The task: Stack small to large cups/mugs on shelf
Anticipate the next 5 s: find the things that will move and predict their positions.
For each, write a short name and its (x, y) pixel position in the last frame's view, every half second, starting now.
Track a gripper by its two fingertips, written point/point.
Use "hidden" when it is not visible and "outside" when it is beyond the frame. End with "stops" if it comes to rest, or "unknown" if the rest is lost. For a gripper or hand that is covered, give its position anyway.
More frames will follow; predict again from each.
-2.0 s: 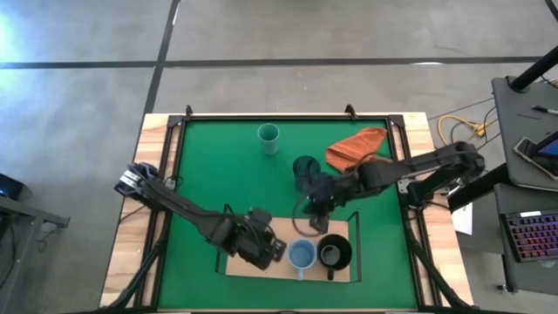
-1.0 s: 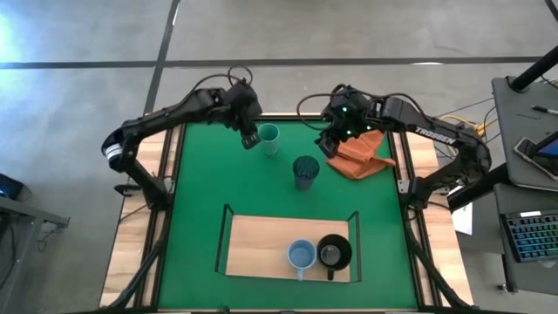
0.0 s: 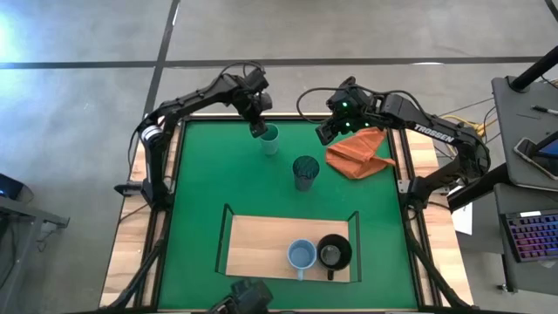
small green cup: (269, 139) (269, 142) (267, 155) (262, 180) (269, 229) (277, 249) (274, 251) stops
robot's left gripper: (261, 123)/(263, 128) (264, 127)/(266, 132) (263, 133)/(263, 133) (260, 161)/(260, 161) (268, 211)/(268, 211) (273, 230)/(273, 230) (267, 234)/(267, 234) (267, 234)/(269, 237) (261, 233)/(263, 236) (246, 200)/(249, 203) (224, 188)/(227, 191)
robot's right gripper: (317, 129)/(324, 125) (318, 129)/(325, 125) (318, 130)/(325, 125) (319, 131)/(325, 125) (319, 136)/(325, 130) (324, 140)/(329, 133) (324, 140)/(329, 133) (322, 141)/(326, 133) (321, 151)/(325, 143) (310, 160)/(313, 153) (297, 168)/(300, 164)

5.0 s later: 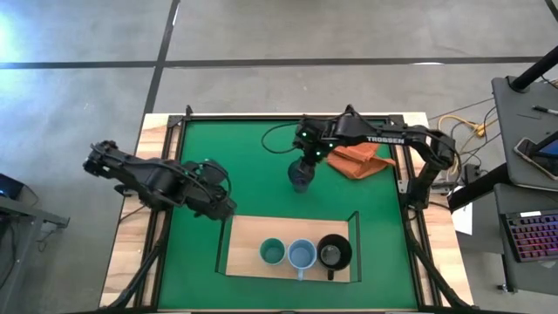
translucent purple tumbler: (301, 175) (282, 177) (264, 180) (250, 181) (251, 180) (248, 174) (241, 161) (233, 149) (233, 168) (238, 209) (242, 242)
robot's left gripper: (224, 188)/(227, 191) (216, 190)/(219, 193) (212, 189)/(214, 191) (207, 176)/(210, 177) (218, 176)/(223, 175) (231, 168)/(237, 168) (250, 171)/(252, 172) (243, 160)/(243, 160) (210, 158)/(210, 158) (223, 207)/(223, 207) (232, 251)/(232, 251)
robot's right gripper: (297, 168)/(300, 164) (272, 166)/(274, 164) (257, 155)/(257, 154) (262, 154)/(264, 151) (265, 147)/(273, 137) (266, 145)/(275, 135) (271, 141)/(280, 131) (277, 140)/(285, 131) (286, 128)/(294, 119) (290, 131)/(298, 123) (296, 150)/(302, 139)

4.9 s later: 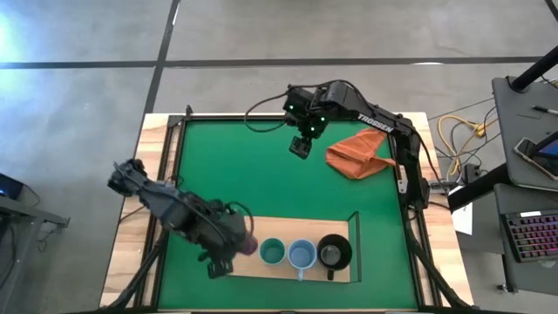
robot's left gripper: (229, 245)/(229, 245) (233, 258)/(233, 258) (232, 256)/(232, 256) (235, 251)/(235, 251) (236, 249)/(236, 249) (236, 248)/(236, 248) (235, 250)/(235, 250) (239, 248)/(240, 250) (241, 248)/(243, 256) (245, 254)/(247, 261) (247, 254)/(249, 261)
robot's right gripper: (297, 147)/(303, 136) (295, 168)/(298, 157) (273, 198)/(273, 198) (266, 227)/(266, 227) (257, 235)/(257, 234) (255, 246)/(255, 246) stops

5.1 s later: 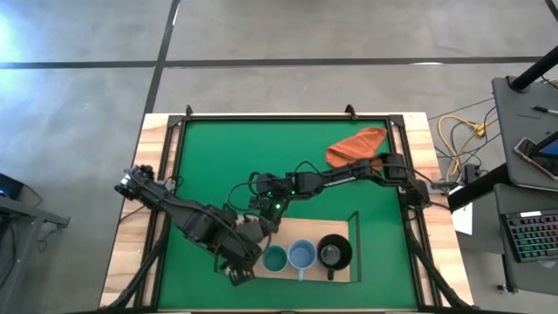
robot's left gripper: (245, 249)/(247, 257) (225, 228)/(230, 234) (209, 232)/(215, 235) (217, 242)/(223, 246) (215, 227)/(221, 231) (249, 259)/(252, 264) (267, 295)/(269, 298) (264, 285)/(266, 288) (259, 290)/(260, 294) (229, 224)/(231, 228) (216, 200)/(218, 203)
robot's right gripper: (256, 241)/(256, 241) (254, 228)/(254, 228) (253, 223)/(253, 223) (253, 222)/(253, 222) (257, 204)/(257, 204) (291, 179)/(291, 179) (295, 196)/(295, 196) (281, 216)/(281, 215) (282, 224)/(282, 224) (291, 221)/(291, 220) (285, 237)/(285, 237)

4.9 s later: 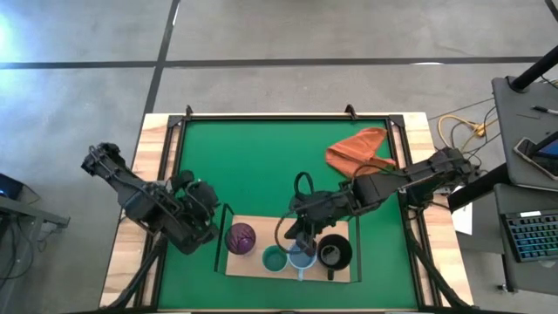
robot's left gripper: (219, 201)/(221, 204) (222, 204)/(223, 208) (231, 209)/(232, 213) (237, 216)/(237, 219) (237, 219)/(237, 222) (239, 215)/(239, 219) (239, 215)/(239, 219) (239, 216)/(239, 219) (239, 216)/(239, 219) (239, 216)/(238, 219) (247, 207)/(247, 210)
robot's right gripper: (286, 236)/(286, 236) (279, 255)/(279, 255) (286, 281)/(286, 281) (276, 291)/(276, 290) (274, 276)/(274, 275) (276, 281)/(276, 281) (278, 282)/(278, 281) (283, 273)/(283, 273) (280, 268)/(280, 268) stops

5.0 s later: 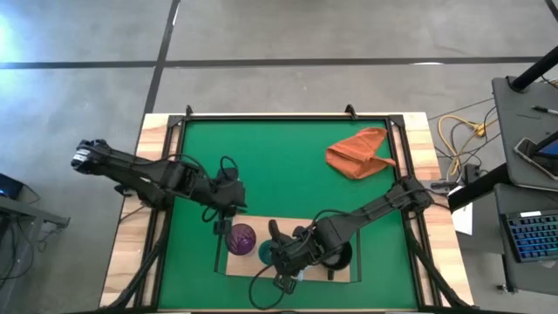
robot's left gripper: (247, 207)/(247, 210) (247, 215)/(246, 218) (242, 224)/(242, 228) (244, 220)/(244, 223) (242, 225)/(241, 228) (240, 227)/(240, 230) (241, 224)/(240, 227) (235, 193)/(234, 197) (206, 221)/(203, 225) (167, 169)/(165, 173) (192, 173)/(191, 176)
robot's right gripper: (282, 268)/(282, 268) (285, 257)/(286, 257) (290, 255)/(290, 255) (290, 254)/(290, 254) (291, 254)/(291, 254) (292, 247)/(292, 247) (290, 243)/(290, 242) (300, 192)/(300, 192) (312, 223)/(312, 223) (333, 171)/(332, 171) (357, 169)/(357, 169)

